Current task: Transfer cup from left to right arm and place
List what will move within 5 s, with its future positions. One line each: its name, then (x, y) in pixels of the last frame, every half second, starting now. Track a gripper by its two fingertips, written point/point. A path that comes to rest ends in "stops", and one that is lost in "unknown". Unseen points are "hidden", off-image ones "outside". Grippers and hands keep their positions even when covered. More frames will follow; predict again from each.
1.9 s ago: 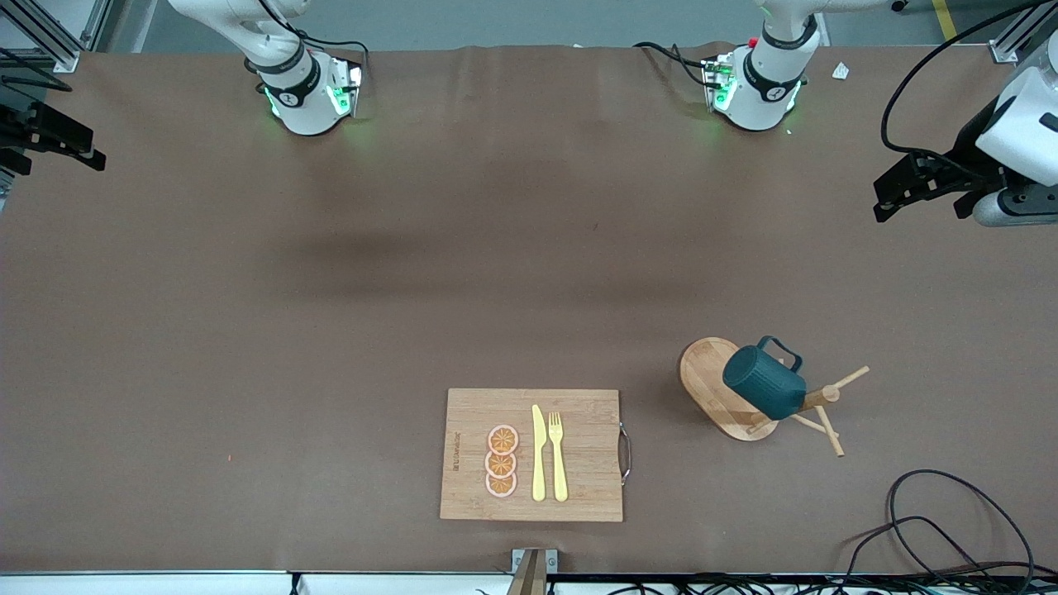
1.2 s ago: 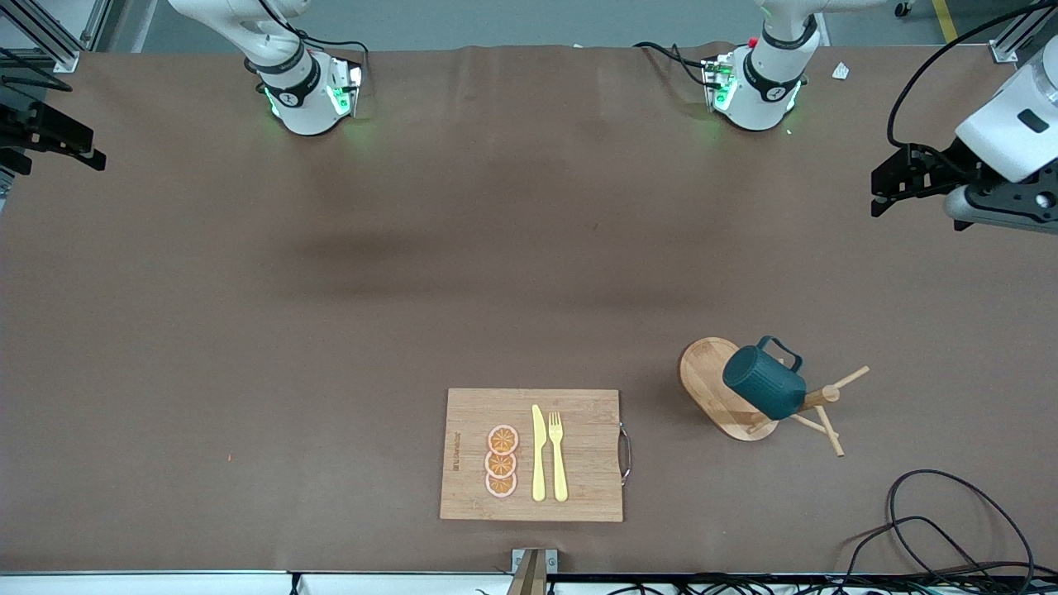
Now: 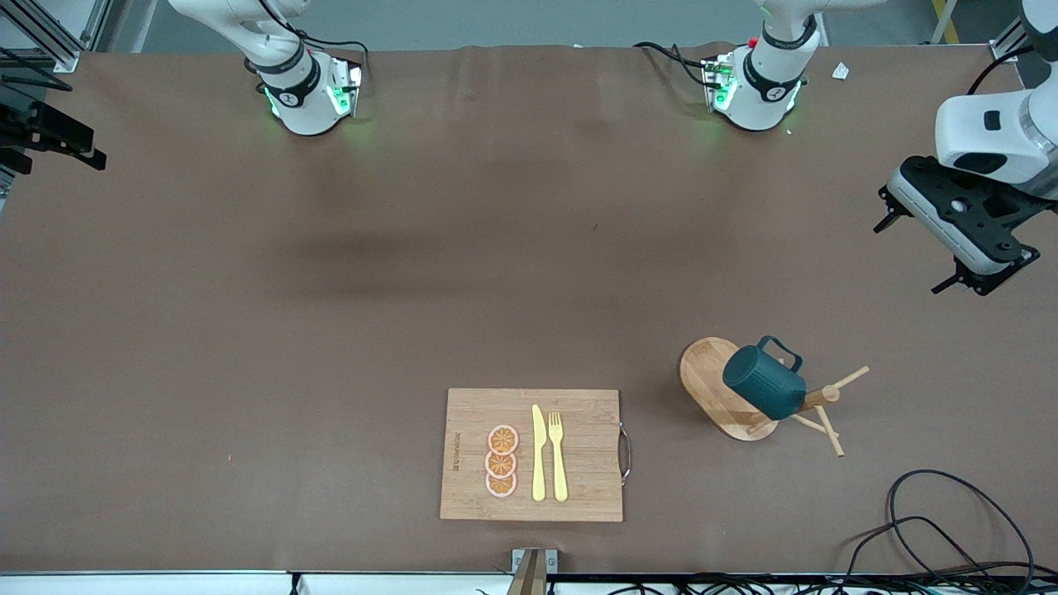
dark teal cup: (764, 380) (764, 380) (764, 380) (764, 380) (764, 380) (763, 380) (760, 381) (754, 380) (741, 371) (709, 354) (662, 332)
robot's left gripper: (881, 233)/(935, 288) (874, 259)/(902, 322) (839, 308)/(844, 367) (813, 346)/(809, 401) (797, 367)/(790, 420) (782, 373)/(773, 424) (772, 375)/(763, 424) (764, 378)/(756, 423) (751, 370)/(743, 416) (729, 345)/(722, 393) (685, 324)/(670, 368)

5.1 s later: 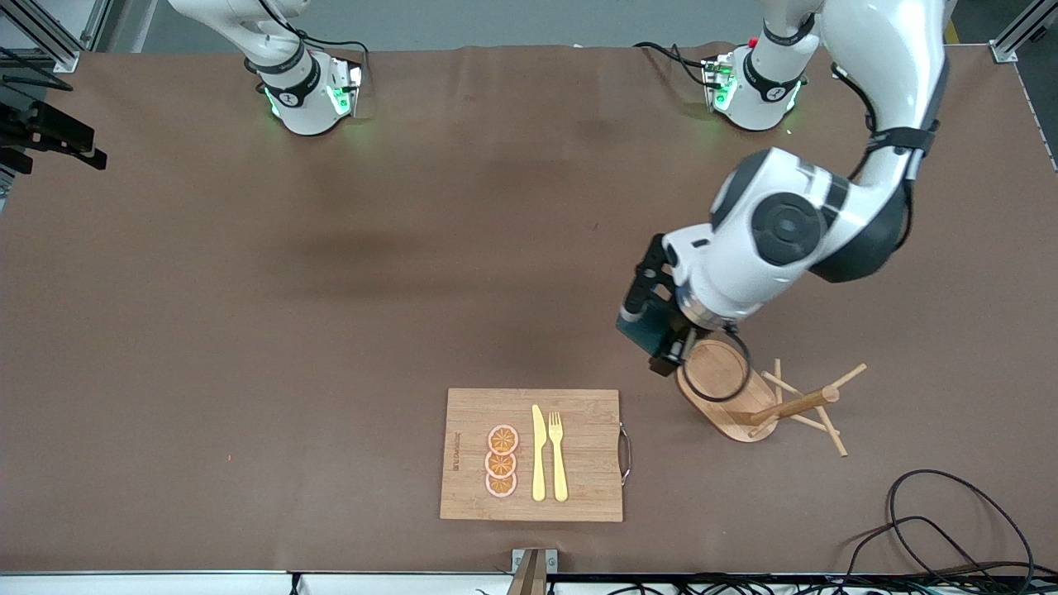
dark teal cup: (653, 327) (582, 301) (540, 301) (543, 291) (528, 275) (517, 270) (516, 269) (510, 267) (503, 263) (494, 263) (485, 266)
robot's left gripper: (673, 319)/(656, 362) (608, 296)/(581, 331) (558, 298)/(520, 319) (569, 298)/(532, 319) (547, 273)/(511, 290) (536, 273)/(502, 287) (537, 273)/(504, 286) (532, 269)/(498, 282) (524, 264)/(487, 277) (509, 262)/(476, 276) (501, 258)/(471, 274)

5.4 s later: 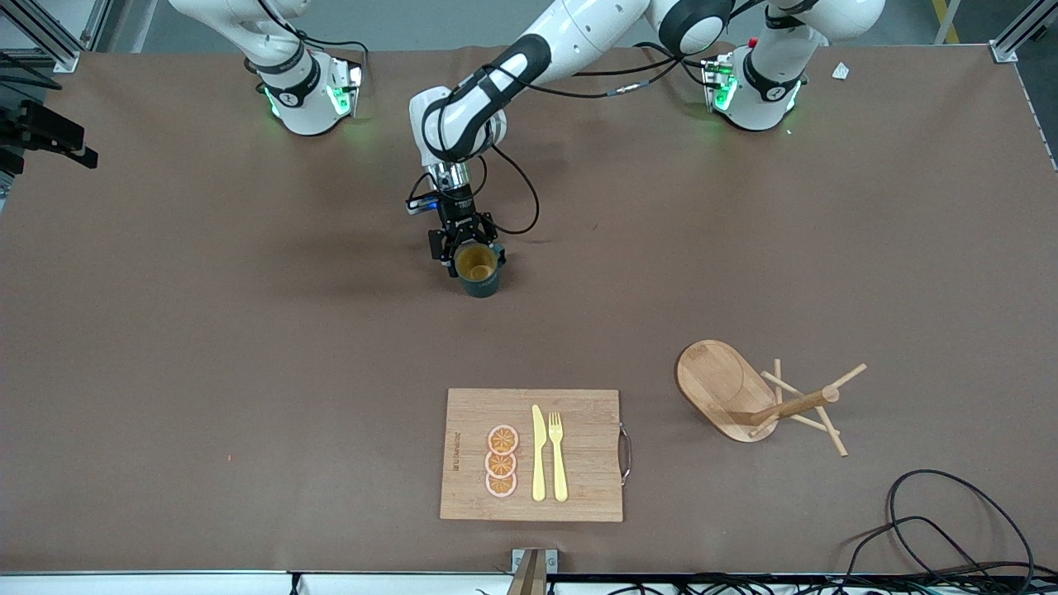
robot's left gripper: (488, 261)/(456, 275) (475, 258)/(453, 278) (455, 240)/(449, 268) (511, 274)/(541, 315) (638, 322)/(693, 360) (788, 319)/(859, 347) (881, 261)/(953, 272) (884, 237)/(953, 243) (879, 220)/(951, 224) (881, 222)/(955, 225) (885, 223)/(959, 228)
robot's right gripper: (24, 167)/(93, 161) (23, 167)/(92, 161) (11, 165)/(81, 161) (25, 188)/(92, 185) (57, 237)/(118, 235) (88, 242)/(144, 253) (212, 249)/(258, 275) (329, 250)/(365, 282) (394, 247)/(426, 278) (436, 247)/(469, 273) (451, 247)/(478, 267)

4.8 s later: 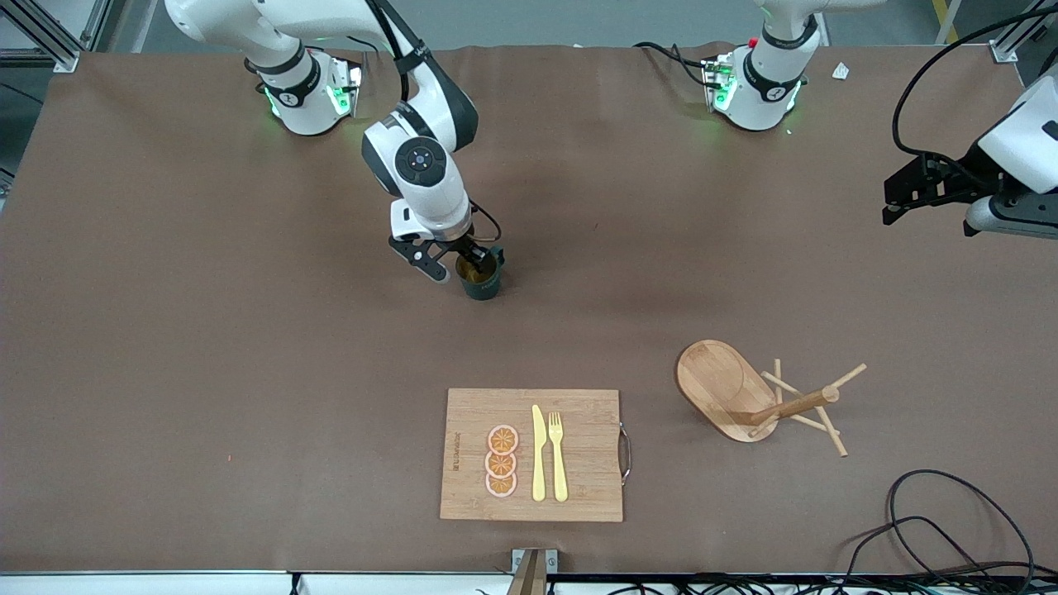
dark teal cup: (479, 271) (468, 273) (456, 275) (413, 282) (324, 297) (255, 305) (232, 307) stops
robot's right gripper: (449, 244)/(481, 267) (460, 254)/(471, 262) (460, 260)/(462, 261) (395, 289)/(397, 288) (295, 318)/(297, 316) (239, 322)/(240, 320) (214, 326)/(215, 324) (217, 329)/(218, 327) (211, 336)/(221, 314) (181, 322)/(212, 285) (150, 283)/(199, 262)

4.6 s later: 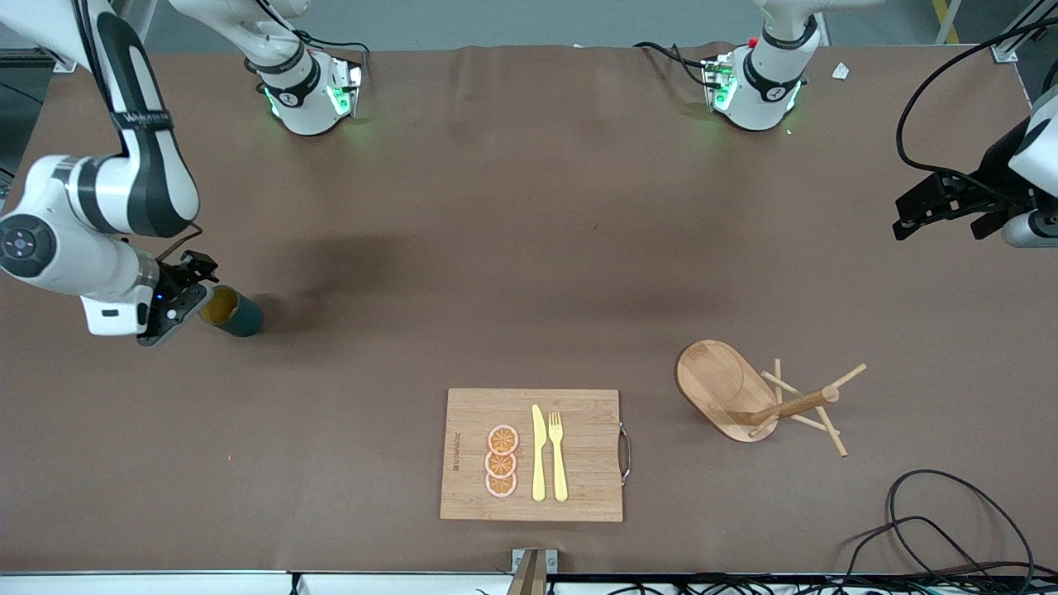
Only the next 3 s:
robot's right gripper: (175, 314)/(212, 279) (135, 275)/(187, 259) (85, 250)/(146, 245) (55, 239)/(121, 237) (46, 221)/(113, 220) (24, 187)/(93, 190) (6, 164)/(77, 168)

